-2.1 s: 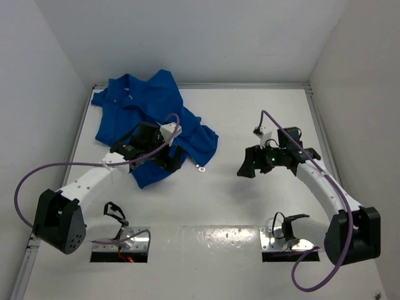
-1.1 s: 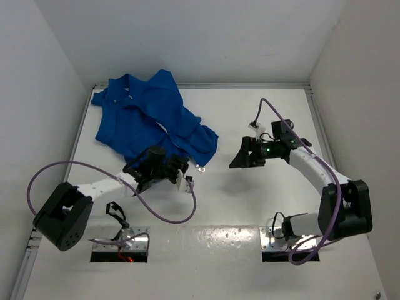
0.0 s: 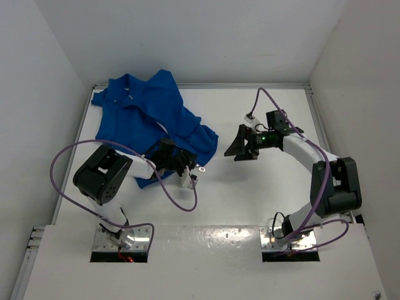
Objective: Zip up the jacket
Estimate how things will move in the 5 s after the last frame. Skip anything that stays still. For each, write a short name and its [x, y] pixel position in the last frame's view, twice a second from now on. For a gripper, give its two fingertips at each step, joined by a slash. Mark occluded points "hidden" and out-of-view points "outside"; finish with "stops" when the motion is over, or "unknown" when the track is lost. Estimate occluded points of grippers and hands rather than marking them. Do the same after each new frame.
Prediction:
robot's left gripper: [197, 155]/[195, 160] [192, 158]/[192, 158] [190, 152]/[190, 152] [189, 153]/[189, 153] [190, 154]/[190, 154] [192, 152]/[192, 152] [193, 150]/[193, 150] [194, 154]/[194, 154] [194, 154]/[194, 154] [177, 128]/[186, 145] [179, 150]/[188, 154]
robot's right gripper: [225, 154]/[234, 159] [225, 151]/[231, 154] [215, 149]/[213, 146] [210, 156]/[209, 154] [201, 155]/[202, 153] [200, 156]/[200, 155] [200, 156]/[200, 155] [199, 155]/[199, 155] [200, 156]/[200, 156] [203, 160]/[203, 160] [194, 145]/[194, 145]

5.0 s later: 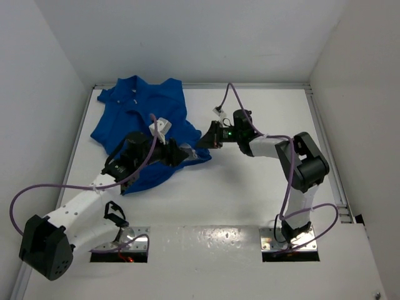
robot's left gripper: [178, 148]/[188, 153] [178, 147]/[185, 145] [181, 147]/[188, 143] [182, 152]/[187, 147] [184, 147]/[187, 143] [189, 141]/[189, 141] [195, 142]/[195, 142] [196, 144]/[196, 144] [196, 145]/[196, 145] [179, 132]/[191, 137] [144, 155]/[152, 154]
robot's right gripper: [195, 146]/[195, 146] [191, 151]/[191, 151] [192, 151]/[192, 151] [192, 150]/[192, 150] [191, 152]/[191, 152] [191, 155]/[191, 155] [190, 158]/[191, 158] [189, 159]/[189, 159] [190, 161]/[190, 161] [194, 164]/[194, 164] [200, 167]/[200, 167]

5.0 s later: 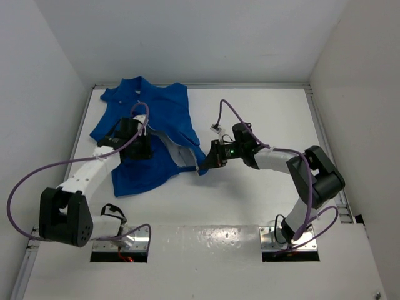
blue jacket: [146, 136] [147, 136] [149, 124] [146, 121] [143, 120] stops
robot's left gripper: [144, 155]/[152, 154] [143, 171]/[143, 171] [143, 148]/[143, 149] [117, 138]/[123, 141] [130, 116]/[146, 122] [142, 151]/[156, 149] [141, 152]/[154, 148] [137, 152]/[149, 148] [141, 153]/[154, 149] [146, 154]/[149, 153] [141, 145]/[141, 144]
robot's right gripper: [200, 167]/[200, 167] [203, 159]/[203, 159] [204, 157]/[204, 157] [194, 150]/[194, 150] [191, 142]/[191, 142] [199, 138]/[199, 138] stops

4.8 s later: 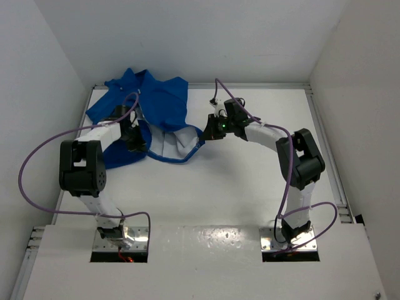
robot's left gripper: [145, 150]/[146, 150] [148, 142]/[148, 142] [153, 134]/[153, 134] [154, 133]/[154, 133] [156, 133]/[156, 133] [158, 134]/[158, 134] [159, 134]/[160, 134] [160, 135]/[160, 134] [161, 134]/[161, 134] [161, 136]/[161, 136] [155, 134]/[155, 134]
robot's right gripper: [202, 138]/[202, 138] [194, 136]/[194, 136] [180, 141]/[180, 141] [172, 146]/[172, 146] [169, 143]/[169, 143] [167, 141]/[167, 141] [167, 140]/[167, 140] [166, 139]/[166, 139] [166, 140]/[166, 140] [166, 138]/[166, 138] [167, 136]/[167, 136]

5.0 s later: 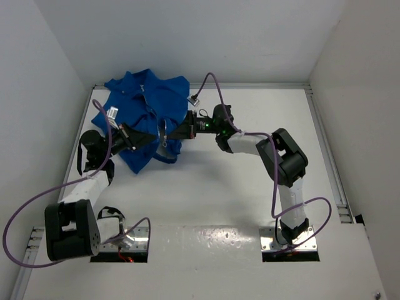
robot's left gripper: [155, 135]/[155, 135] [151, 136]/[151, 136] [150, 131]/[149, 131] [150, 129]/[150, 128] stops
robot's right gripper: [168, 136]/[168, 136] [166, 133]/[166, 133] [162, 137]/[162, 137] [161, 136]/[161, 136] [160, 136]/[160, 136] [160, 135]/[160, 135] stops

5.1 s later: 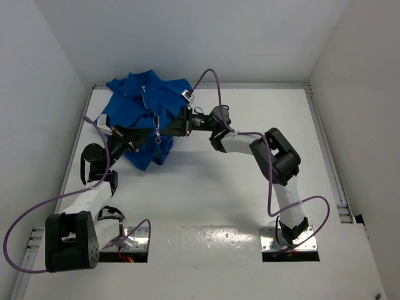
blue jacket: [144, 114] [144, 116] [146, 117] [148, 118] [148, 120] [148, 121] [149, 121] [150, 122] [152, 127] stops
robot's left gripper: [153, 128]/[152, 128] [157, 133]/[157, 133] [162, 139]/[162, 139] [166, 142]/[166, 143] [167, 147]/[167, 148] [168, 150]/[168, 150] [169, 152]/[169, 152] [169, 153]/[169, 153] [171, 162]/[171, 162] stops
robot's right gripper: [161, 132]/[161, 132] [162, 132]/[162, 132] [167, 139]/[167, 139] [169, 142]/[169, 142] [172, 144]/[172, 144] [173, 146]/[173, 146] [174, 147]/[174, 147] [174, 148]/[174, 148] [195, 137]/[194, 138] [197, 180]/[198, 176] [190, 175]/[191, 172]

